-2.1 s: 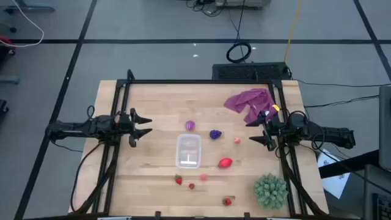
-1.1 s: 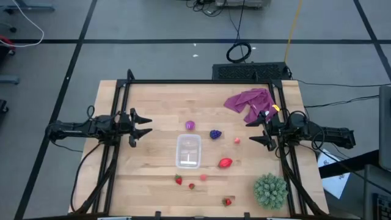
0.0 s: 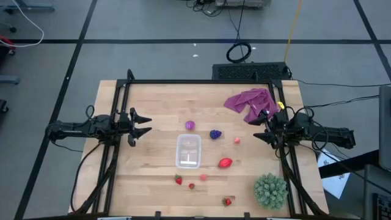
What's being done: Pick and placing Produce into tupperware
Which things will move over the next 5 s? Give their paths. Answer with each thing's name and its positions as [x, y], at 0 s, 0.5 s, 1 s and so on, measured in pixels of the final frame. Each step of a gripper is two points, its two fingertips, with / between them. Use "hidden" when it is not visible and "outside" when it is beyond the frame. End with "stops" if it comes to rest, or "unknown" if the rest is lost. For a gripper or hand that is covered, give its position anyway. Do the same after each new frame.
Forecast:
robot's left gripper: [152, 121]/[152, 129] [152, 120]/[152, 128] [150, 115]/[150, 123] [161, 94]/[165, 104] [181, 103]/[185, 112] [184, 107]/[187, 115] [187, 108]/[191, 116] [186, 108]/[192, 118] [183, 111]/[191, 124] [185, 114]/[193, 126] [185, 114]/[193, 126]
robot's right gripper: [254, 134]/[249, 123] [254, 133]/[249, 123] [254, 133]/[249, 123] [262, 130]/[257, 118] [257, 132]/[252, 121] [254, 133]/[250, 122] stops

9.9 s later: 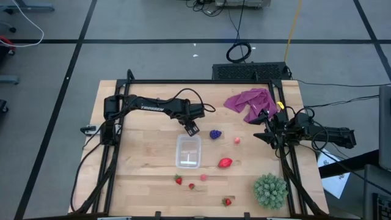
purple striped toy onion: hidden hidden hidden [191, 128] [191, 145] hidden hidden hidden hidden hidden hidden
robot's left gripper: [186, 119]/[190, 125] [186, 118]/[190, 125] [186, 113]/[191, 119] [188, 126]/[192, 133] [187, 144]/[190, 152] [183, 141]/[186, 149] [184, 142]/[187, 150] [183, 140]/[187, 147] stops

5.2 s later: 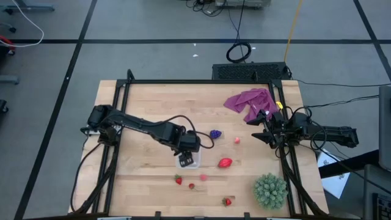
robot's left gripper: [185, 143]/[188, 154] [192, 139]/[195, 150] [183, 119]/[187, 130] [162, 117]/[167, 127] [148, 111]/[153, 120] [136, 104]/[143, 112] [132, 109]/[138, 117] [133, 109]/[139, 117] [135, 110]/[141, 117] stops
robot's right gripper: [252, 134]/[247, 123] [253, 133]/[248, 123] [256, 131]/[251, 120] [248, 126]/[246, 113] [225, 128]/[224, 115] [219, 132]/[219, 120] [215, 137]/[216, 126] [217, 137]/[215, 126] [211, 135]/[209, 124] [211, 134]/[211, 123] [213, 134]/[212, 122]

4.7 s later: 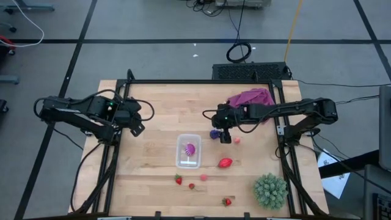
robot's right gripper: [212, 133]/[212, 122] [213, 131]/[213, 120] [215, 136]/[214, 124] [214, 136]/[213, 125] [214, 136]/[214, 125] [216, 137]/[215, 125] [216, 135]/[216, 123] [216, 135]/[216, 124] [218, 135]/[220, 124] stops

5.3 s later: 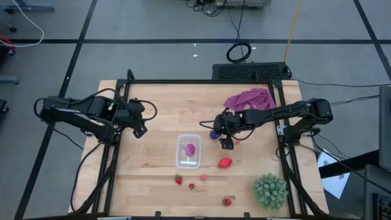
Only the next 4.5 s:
dark blue toy grapes: [215, 134] [215, 134] [215, 134] [215, 134] [215, 134] [215, 134] [215, 133] [211, 133] [200, 138] [192, 146]
robot's right gripper: [218, 140]/[218, 129] [215, 140]/[215, 129] [215, 139]/[215, 128] [214, 139]/[214, 128] [214, 141]/[213, 130] [214, 140]/[213, 130] [213, 139]/[213, 131] [208, 138]/[208, 131] [197, 143]/[196, 135] [190, 153]/[188, 144]

